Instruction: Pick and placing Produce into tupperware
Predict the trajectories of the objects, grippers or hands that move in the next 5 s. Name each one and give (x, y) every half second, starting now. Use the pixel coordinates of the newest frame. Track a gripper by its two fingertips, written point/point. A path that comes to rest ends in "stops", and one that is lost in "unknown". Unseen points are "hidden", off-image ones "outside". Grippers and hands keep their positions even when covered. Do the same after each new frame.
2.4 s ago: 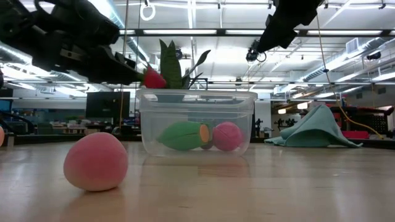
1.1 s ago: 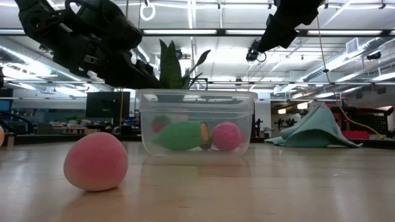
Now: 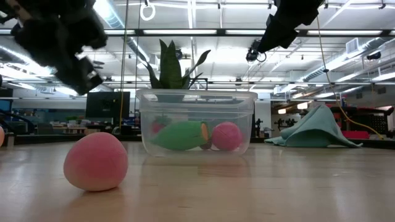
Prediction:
robot's left gripper: (83, 84)/(69, 70) (3, 108)/outside (1, 118)/outside (21, 118)/outside (50, 113)/(16, 93) (49, 104)/(21, 91) (10, 112)/outside outside outside outside outside

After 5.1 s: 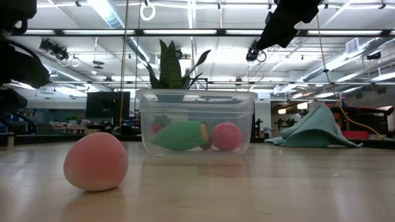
large orange toy peach: hidden hidden hidden hidden hidden (88, 67) (149, 51) (170, 70) (169, 97) (160, 118) (159, 120)
robot's left gripper: outside outside outside outside (1, 124)/outside (112, 79)/(87, 71) (169, 44)/(157, 37) (186, 78)/(171, 76) (187, 97)/(172, 98) (189, 96)/(170, 96) (193, 69)/(177, 60)

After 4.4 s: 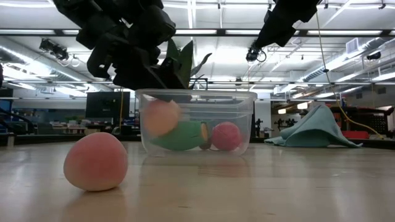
robot's left gripper: (188, 97)/(170, 97) (189, 82)/(173, 76) outside (76, 11)/outside (95, 106)/(0, 91) (114, 79)/(6, 54) (114, 63)/outside (146, 92)/(36, 90) (145, 107)/(22, 99) (130, 103)/(12, 88) (159, 123)/(65, 122)
robot's right gripper: (262, 40)/(258, 48) (262, 40)/(258, 49) (263, 41)/(259, 50) (263, 39)/(259, 48) (261, 38)/(257, 47) (261, 38)/(257, 47) (261, 37)/(257, 46) (261, 37)/(256, 45) (260, 36)/(256, 45) (260, 36)/(256, 45) (267, 30)/(262, 41)

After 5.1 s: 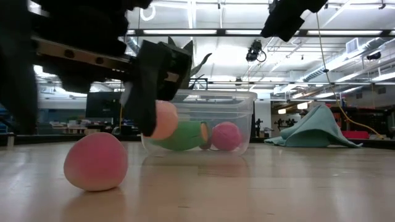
small pink toy peach: (96, 162) (96, 162) (96, 162) (92, 162) (115, 138) (156, 102) (197, 70) (211, 68) (208, 78) (213, 126) (215, 141)
robot's left gripper: (147, 124)/(40, 122) (157, 136)/(71, 150) (145, 164)/(59, 185) (148, 172)/(70, 194) (143, 162)/(97, 175) (191, 52)/(162, 54) (224, 45)/(213, 48) (228, 66)/(223, 71) (220, 80)/(214, 85) (220, 79)/(213, 86) (237, 25)/(235, 26)
robot's right gripper: (270, 28)/(264, 39) (283, 15)/(274, 28) (284, 12)/(275, 26) (282, 9)/(273, 24) (282, 9)/(273, 24) (282, 9)/(273, 24) (285, 7)/(276, 22) outside/(286, 14) stops

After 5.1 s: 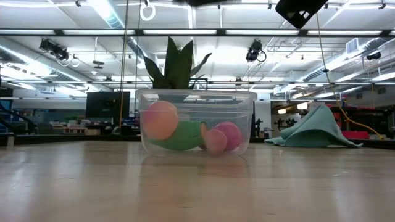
robot's left gripper: outside outside outside outside outside outside outside outside (77, 5)/(77, 5) (95, 35)/(95, 35) (99, 45)/(99, 45)
robot's right gripper: outside/(284, 15) outside/(295, 6) outside/(291, 2) outside/(291, 1) outside/(275, 6) outside outside stops

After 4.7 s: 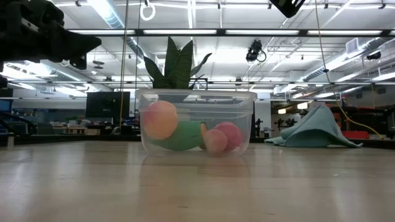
robot's left gripper: (99, 44)/(99, 43) (99, 50)/(99, 50) (99, 51)/(99, 51) (99, 51)/(99, 51) (100, 51)/(98, 50) (100, 50)/(99, 50) (99, 50)/(99, 50) (99, 50)/(99, 50) (99, 51)/(99, 50) (99, 52)/(99, 52) (99, 55)/(99, 55)
robot's right gripper: outside outside outside outside outside outside (340, 11)/(340, 11) (323, 28)/(323, 28) (311, 49)/(311, 49) (306, 64)/(306, 64) (305, 65)/(304, 65)

